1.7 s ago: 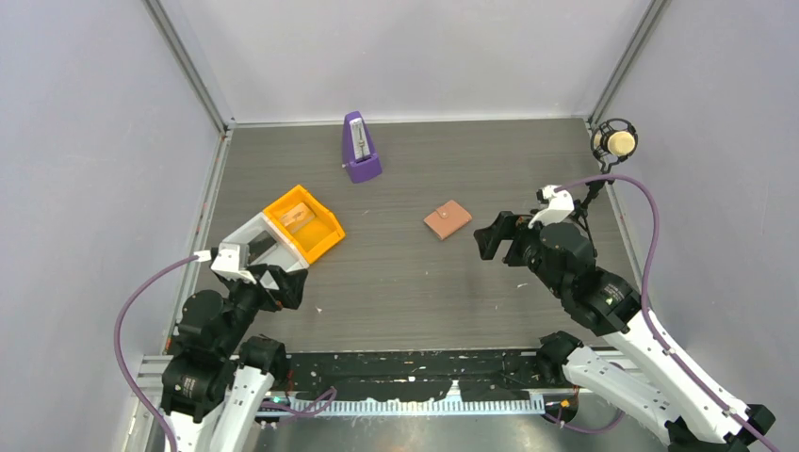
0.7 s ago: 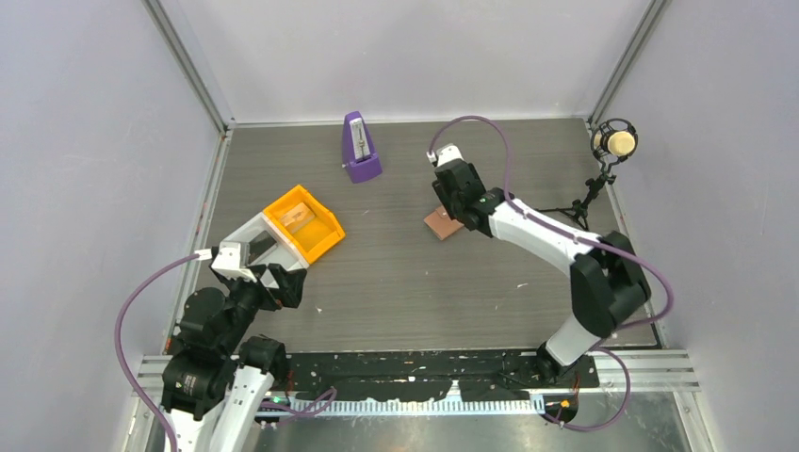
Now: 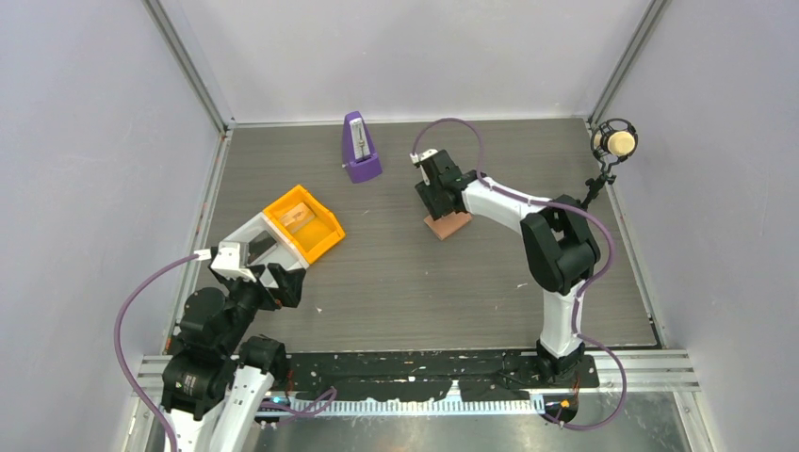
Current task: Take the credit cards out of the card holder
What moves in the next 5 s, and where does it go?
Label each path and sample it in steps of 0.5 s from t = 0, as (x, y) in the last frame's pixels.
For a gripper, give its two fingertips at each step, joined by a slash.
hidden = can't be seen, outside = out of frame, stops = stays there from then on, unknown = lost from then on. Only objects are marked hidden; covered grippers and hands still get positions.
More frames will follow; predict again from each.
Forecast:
brown card holder: (447, 220) (447, 220) (450, 242) (442, 269) (433, 288) (433, 288) (433, 288) (432, 285) hidden hidden hidden
robot's left gripper: (266, 265)/(303, 267) (265, 265)/(303, 266) (265, 265)/(303, 266) (284, 265)/(319, 268) (297, 269)/(329, 269) stops
robot's right gripper: (437, 212)/(452, 203) (441, 216)/(445, 214) (442, 229)/(443, 229) (438, 271)/(439, 271) (430, 284)/(443, 277) (438, 286)/(463, 271) (428, 301)/(450, 283) (431, 304)/(445, 290) (434, 289)/(435, 288) (425, 297)/(444, 282) (431, 301)/(446, 286)

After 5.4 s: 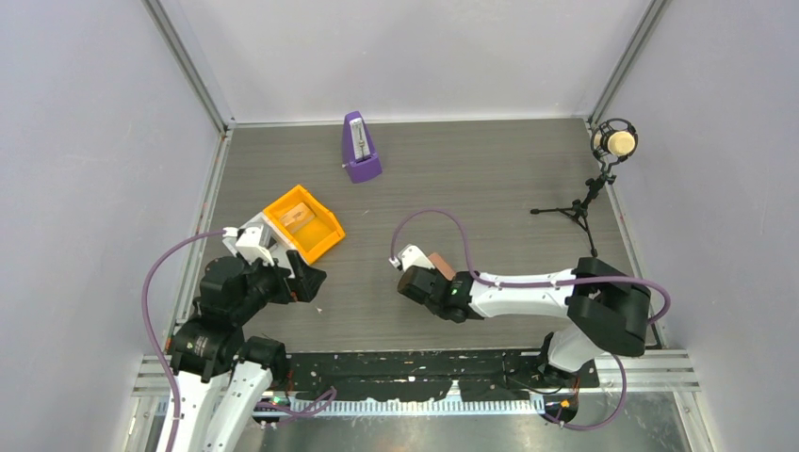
brown card holder: (431, 276) (419, 284) (404, 290) (409, 291) (413, 292) (418, 291) (417, 290) (422, 285) (425, 283) stops
robot's left gripper: (292, 270)/(325, 271) (294, 271)/(327, 271) (321, 278)/(350, 277) (364, 285)/(390, 288) (390, 285)/(410, 293) (401, 282)/(410, 285) (395, 286)/(408, 291) (390, 290)/(407, 294) (388, 292)/(405, 297) (396, 291)/(399, 292) (402, 291)/(403, 291)
robot's right gripper: (436, 291)/(437, 290) (422, 297)/(423, 296) (416, 292)/(417, 291) (420, 295)/(421, 295) (418, 295)/(419, 295) (422, 295)/(423, 295) (426, 293)/(427, 293) (441, 287)/(442, 287) (449, 286)/(453, 286) (459, 286)/(470, 285) (453, 271)/(471, 268)

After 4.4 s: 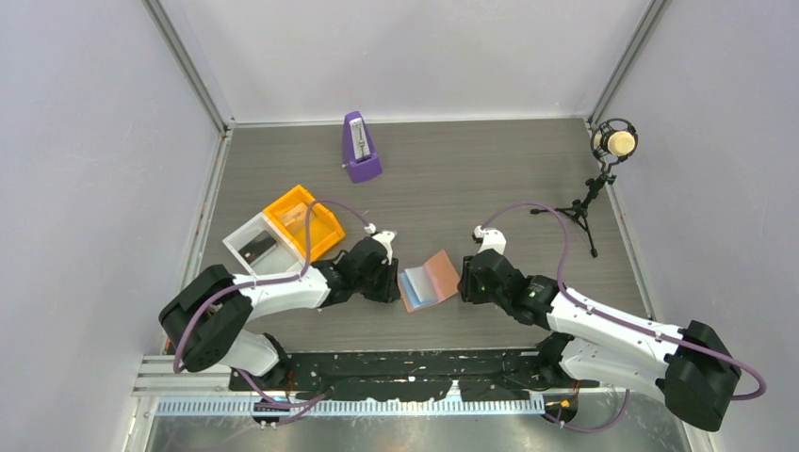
robot's right gripper: (459, 286)/(469, 285) (455, 278)/(473, 276) (428, 282)/(445, 275) (414, 293)/(436, 283) (413, 297)/(435, 286) (425, 292)/(442, 286) (443, 287)/(460, 283) (454, 278)/(471, 275) (427, 290)/(447, 284) (413, 301)/(437, 292) (420, 296)/(438, 290)

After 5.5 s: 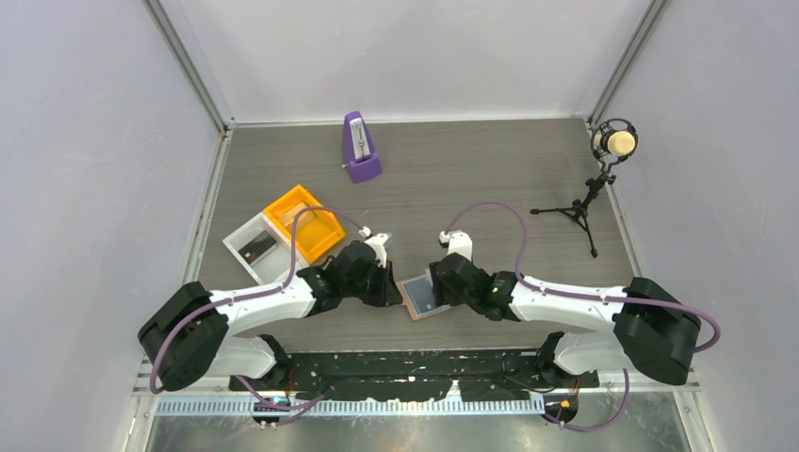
robot's left gripper: (400, 298)/(401, 298) (392, 296)/(394, 297) (393, 287)/(399, 287) (400, 292)/(403, 292) (395, 296)/(400, 297) (368, 293)/(384, 294) (379, 296)/(391, 297) (393, 297)/(393, 297) stops
robot's right gripper: (435, 290)/(454, 285) (454, 282)/(469, 280) (432, 284)/(439, 283) (421, 291)/(426, 290) (418, 300)/(433, 296) (407, 297)/(432, 287) (406, 300)/(432, 291) (405, 301)/(433, 291) (406, 302)/(433, 292) (409, 299)/(434, 291) (415, 297)/(438, 289)

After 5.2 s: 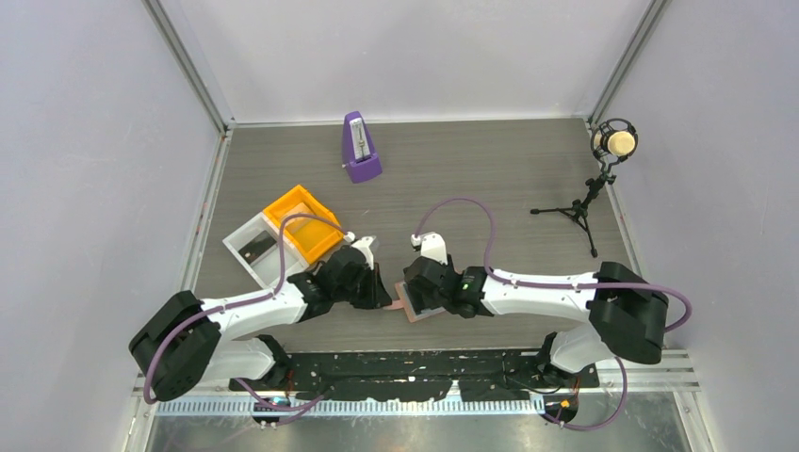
robot's left gripper: (389, 300)/(390, 300) (387, 301)/(388, 301) (383, 296)/(385, 296) (388, 288)/(399, 287) (406, 286)/(416, 285) (411, 290)/(421, 289) (415, 288)/(425, 287) (419, 292)/(429, 290) (421, 295)/(431, 293) (423, 298)/(430, 297) (428, 298)/(432, 297)
robot's right gripper: (417, 295)/(440, 287) (424, 292)/(448, 285) (451, 291)/(475, 286) (446, 286)/(458, 283) (439, 284)/(448, 282) (441, 293)/(448, 292) stops

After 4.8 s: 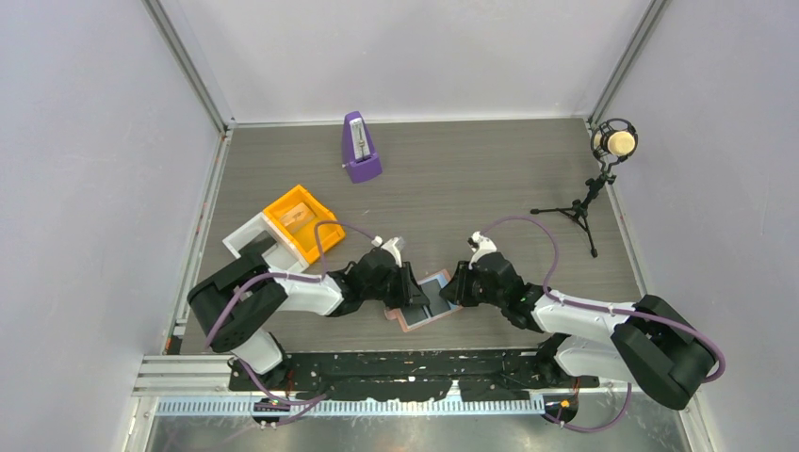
black credit card: (433, 297) (433, 297) (432, 297) (432, 297) (431, 297) (426, 297) (415, 295) (402, 295) (403, 297) (402, 285) (401, 277)
robot's left gripper: (425, 301)/(429, 300) (422, 296)/(428, 295) (416, 299)/(424, 298) (421, 298)/(423, 298) (423, 297)/(424, 296) (417, 294)/(417, 293) (407, 295)/(407, 295) (388, 289)/(389, 289) (396, 298)/(397, 298) (395, 285)/(395, 285) (388, 276)/(388, 276)
robot's right gripper: (441, 293)/(445, 293) (441, 293)/(444, 293) (441, 294)/(444, 294) (441, 294)/(444, 294) (441, 294)/(444, 294) (444, 291)/(446, 291) (456, 292)/(461, 292) (451, 279)/(460, 277) (429, 279)/(440, 270) (425, 281)/(434, 262) (414, 285)/(423, 258)

